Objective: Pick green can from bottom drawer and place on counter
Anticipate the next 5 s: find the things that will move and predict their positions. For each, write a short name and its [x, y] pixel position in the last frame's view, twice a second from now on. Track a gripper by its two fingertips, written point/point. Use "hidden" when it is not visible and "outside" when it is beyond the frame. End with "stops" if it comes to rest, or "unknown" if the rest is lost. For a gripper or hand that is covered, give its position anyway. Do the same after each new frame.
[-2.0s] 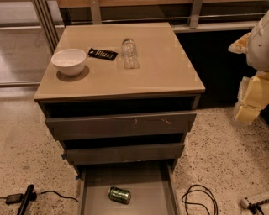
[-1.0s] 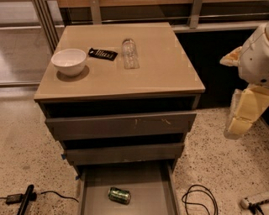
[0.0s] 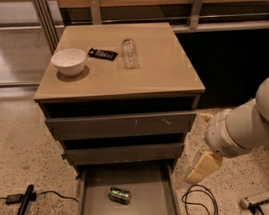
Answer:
robot gripper with yellow fingers: [199, 115]/[188, 182] [199, 111]/[186, 177] [197, 114]/[184, 179] [173, 131]/[161, 190] [166, 141]/[152, 197] [161, 145]/[146, 197] [151, 145]/[138, 193] [150, 148]/[137, 191] [145, 152]/[133, 194] [141, 156]/[129, 197] [138, 161]/[126, 202]

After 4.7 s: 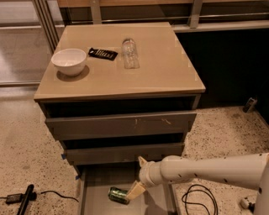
robot gripper with yellow fingers: [139, 157]/[127, 198] [137, 163]/[125, 203] [135, 169]/[124, 209] [133, 172]/[123, 210] [131, 175]/[122, 211] [128, 177]/[121, 212] [127, 177]/[120, 212] [127, 178]/[119, 213] [126, 179]/[117, 213] [127, 181]/[117, 213] [127, 183]/[116, 213]

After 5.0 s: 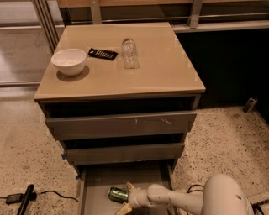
green can: [119, 196] [117, 197] [116, 197] [116, 197] [116, 197] [117, 195] [119, 189] [121, 184] [125, 181] [129, 178] [134, 171]
robot gripper with yellow fingers: [127, 183]/[116, 213] [124, 188]/[116, 208] [122, 190]/[116, 206] [121, 191]/[116, 205] [121, 190]/[116, 205] [121, 188]/[116, 202] [124, 183]/[119, 197] [125, 178]/[121, 192] [129, 175]/[125, 189] [133, 171]/[129, 186] [139, 164]/[135, 180]

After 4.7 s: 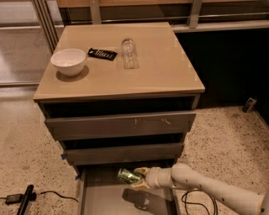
green can: [130, 177] [136, 168] [142, 159] [149, 153] [157, 150] [168, 139] [172, 118] [173, 100] [167, 92] [162, 79] [158, 70]
robot gripper with yellow fingers: [134, 170]/[131, 185] [141, 161]/[137, 177] [148, 152]/[143, 168] [155, 145]/[150, 163] [162, 142]/[158, 162] [174, 130]/[169, 152] [179, 107]/[174, 132] [180, 88]/[175, 116] [174, 79]/[170, 107] [169, 67]/[164, 93] [165, 59]/[159, 81]

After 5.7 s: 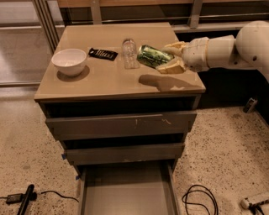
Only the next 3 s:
green can: [156, 58] [158, 53] [164, 58] [165, 65] [166, 67] stops
robot gripper with yellow fingers: [162, 48]/[156, 68] [166, 43]/[158, 63] [172, 49]/[163, 67] [174, 55]/[165, 73] [175, 58]/[166, 76] stops

